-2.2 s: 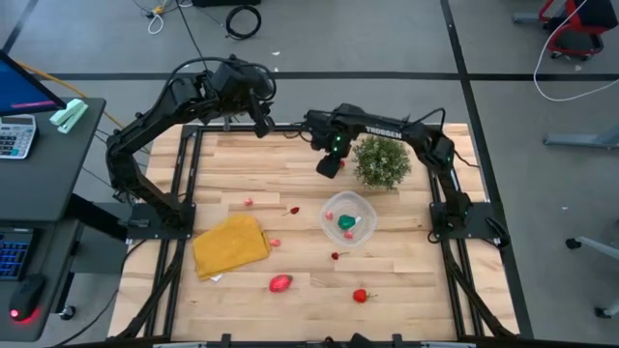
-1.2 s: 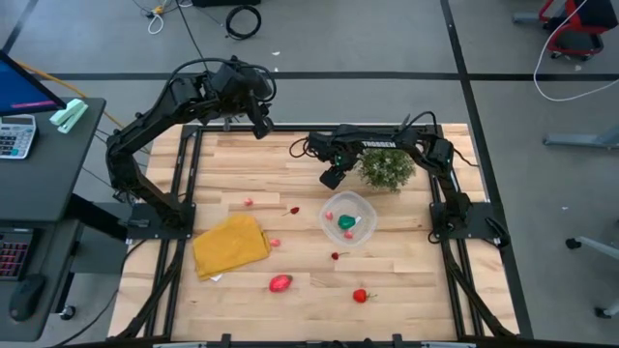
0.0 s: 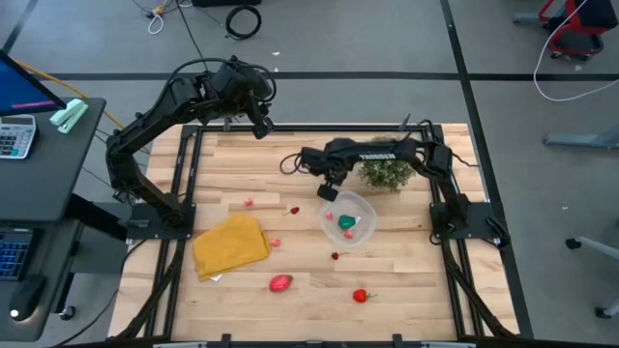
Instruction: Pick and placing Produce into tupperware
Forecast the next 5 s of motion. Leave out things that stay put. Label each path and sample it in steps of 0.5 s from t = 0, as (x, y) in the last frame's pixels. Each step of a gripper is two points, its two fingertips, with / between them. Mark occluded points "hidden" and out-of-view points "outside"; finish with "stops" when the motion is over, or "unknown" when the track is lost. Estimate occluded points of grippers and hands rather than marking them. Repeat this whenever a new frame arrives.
robot's left gripper: (265, 96)/(270, 104) (264, 97)/(269, 106) (264, 97)/(269, 105) (264, 97)/(269, 105) (262, 102)/(267, 110) (256, 166)/(260, 174) (247, 200)/(252, 207) (246, 196)/(252, 201) (246, 197)/(251, 202) (244, 198)/(249, 203) (272, 195)/(272, 196)
robot's right gripper: (337, 178)/(337, 178) (342, 209)/(342, 208) (366, 222)/(366, 221) (368, 223)/(369, 221) (363, 225)/(365, 218) (355, 200)/(357, 193) (352, 204)/(354, 197) (350, 205)/(352, 198) (350, 210)/(352, 203) (350, 216)/(352, 209) (355, 219)/(358, 211)

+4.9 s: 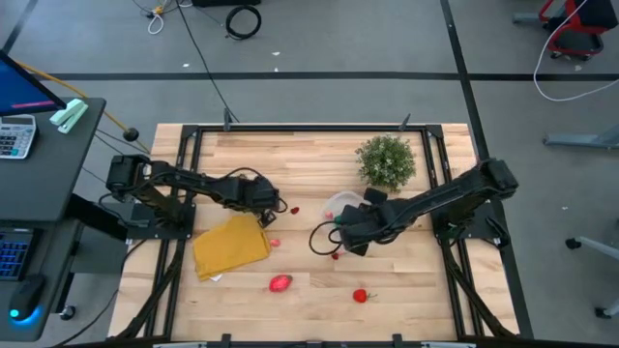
small pink fruit: hidden (321, 206) (333, 212) (332, 218) (331, 224) stops
dark red cherry: (294, 211) hidden hidden hidden hidden hidden hidden hidden (336, 214) (337, 218) (338, 224)
robot's left gripper: (260, 200)/(261, 200) (320, 205)/(321, 206) (332, 211)/(332, 211) (329, 219)/(330, 224) (321, 210)/(324, 219) (288, 210)/(291, 216) (290, 204)/(294, 212) (293, 205)/(297, 211) (328, 207)/(329, 208) (333, 215)/(334, 216) (336, 218)/(338, 225)
robot's right gripper: (354, 221)/(357, 214) (365, 225)/(368, 216) stops

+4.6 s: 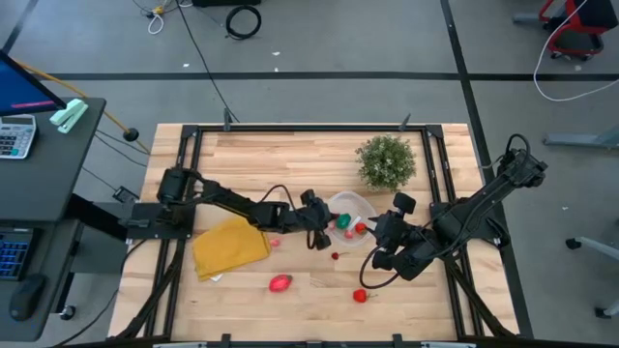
dark red cherry: (338, 218) (339, 225) (339, 232) hidden hidden hidden hidden hidden (343, 224) stops
robot's left gripper: (335, 216)/(335, 217) (336, 217)/(338, 225) (339, 204)/(341, 213) (334, 186)/(337, 195) (327, 179)/(330, 188) (321, 179)/(323, 187) stops
robot's right gripper: (366, 227)/(369, 218) (366, 227)/(369, 219) (355, 265)/(354, 257) (339, 270)/(337, 262) (333, 269)/(330, 262) (337, 263)/(334, 253) (335, 259)/(333, 250) (334, 255)/(333, 254) (344, 214)/(344, 213) (357, 208)/(358, 206) (354, 212)/(356, 206)

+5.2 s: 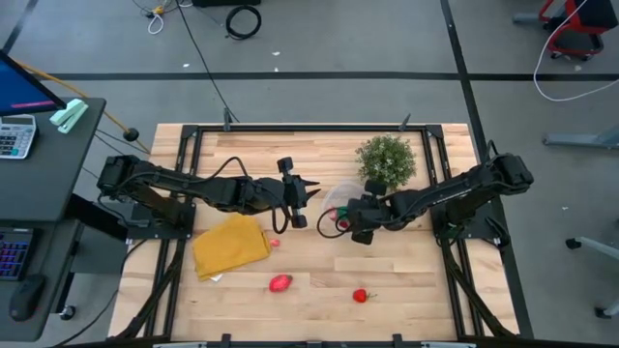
red strawberry with stem: (361, 296) (361, 296) (361, 296) (361, 296) (361, 296) (360, 295) (356, 276) (352, 244) (348, 212) hidden hidden
robot's left gripper: (319, 183)/(320, 188) (319, 183)/(320, 188) (319, 183)/(320, 187) (319, 184)/(320, 187) (319, 184)/(320, 187) (318, 178)/(319, 181) stops
robot's right gripper: (354, 212)/(356, 205) (360, 245)/(361, 237) (377, 294)/(375, 285) (377, 301)/(375, 292) (375, 300)/(374, 291) (375, 298)/(374, 291) (369, 288)/(369, 288) (359, 271)/(359, 271) (356, 220)/(356, 220) (359, 202)/(359, 201) (358, 206)/(360, 202)

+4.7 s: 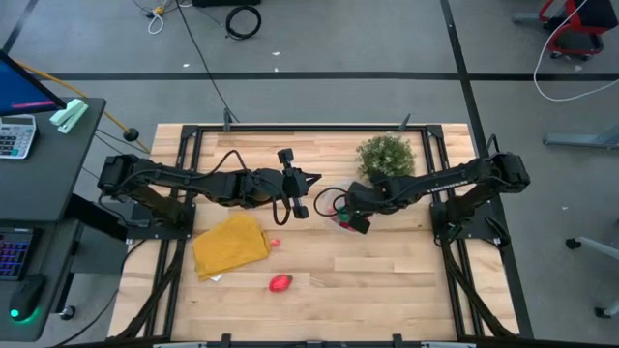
small pink fruit: (275, 243) hidden hidden hidden hidden hidden hidden hidden hidden hidden (330, 209)
robot's left gripper: (320, 174)/(321, 175) (318, 185)/(318, 186) (292, 214)/(292, 219) (275, 228)/(278, 236) (273, 241)/(276, 248) (281, 236)/(281, 237) (327, 203)/(327, 204) (338, 198)/(339, 200) (336, 199)/(339, 206) (315, 209)/(317, 218) (288, 263)/(290, 277)
robot's right gripper: (359, 202)/(360, 201) (358, 207)/(360, 204) (336, 221)/(337, 217) (336, 217)/(336, 213) (335, 208)/(336, 204) (334, 207)/(334, 203) (360, 206)/(360, 201) (364, 207)/(365, 202) stops

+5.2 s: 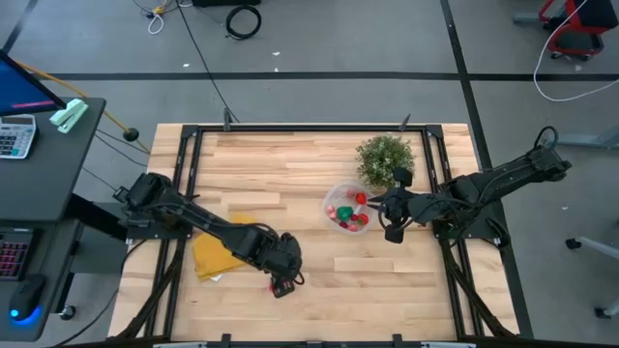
pink dragon fruit: (280, 283) (281, 283) (282, 283) (282, 283) hidden (319, 268) (323, 266) (327, 265) (331, 264) (335, 265) (341, 263)
robot's left gripper: (282, 263)/(287, 276) (280, 275)/(285, 288) (283, 281)/(288, 293) (288, 276)/(292, 288) (300, 256)/(303, 266) (309, 255)/(310, 261) (312, 256)/(310, 270) (327, 254)/(319, 267) (326, 257)/(317, 272) (337, 251)/(328, 265) (338, 252)/(329, 266)

